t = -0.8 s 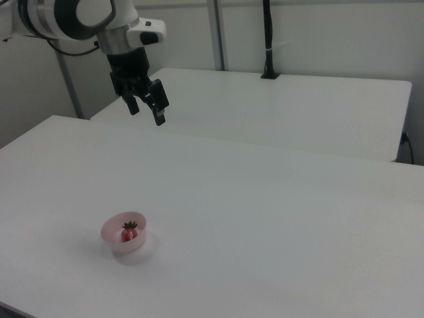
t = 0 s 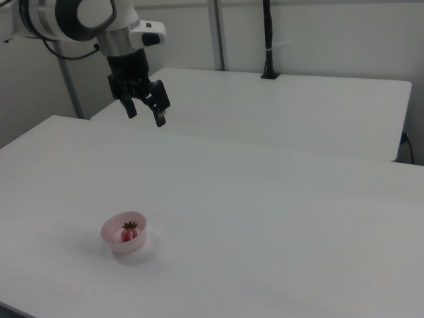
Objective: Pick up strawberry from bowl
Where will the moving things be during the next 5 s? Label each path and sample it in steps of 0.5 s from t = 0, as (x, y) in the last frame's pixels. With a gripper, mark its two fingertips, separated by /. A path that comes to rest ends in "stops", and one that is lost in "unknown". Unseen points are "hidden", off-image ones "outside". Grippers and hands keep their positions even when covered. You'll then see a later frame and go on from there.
red strawberry: (129, 234) (129, 234) (129, 234) (129, 234) (129, 234) (128, 234) (129, 229) (131, 218) (134, 208) (160, 219) (204, 245)
black robot gripper: (133, 117)/(162, 126) (125, 168)/(159, 171) (121, 195)/(152, 195) (118, 212)/(144, 211) (116, 227)/(137, 226) (117, 235)/(138, 234) (119, 234)/(139, 233) (122, 225)/(140, 223) (126, 215)/(142, 214) (152, 226)/(168, 226) (197, 253)/(212, 255)

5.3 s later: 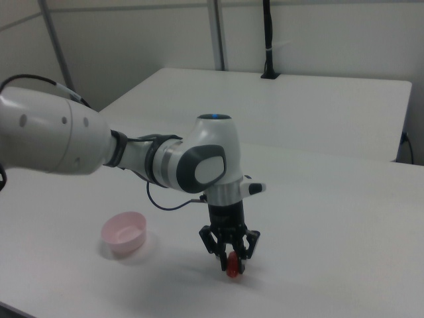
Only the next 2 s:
black robot gripper: (225, 270)/(240, 273) (220, 247)/(245, 251) (215, 224)/(249, 229) (174, 170)/(203, 178) (133, 114)/(156, 127)

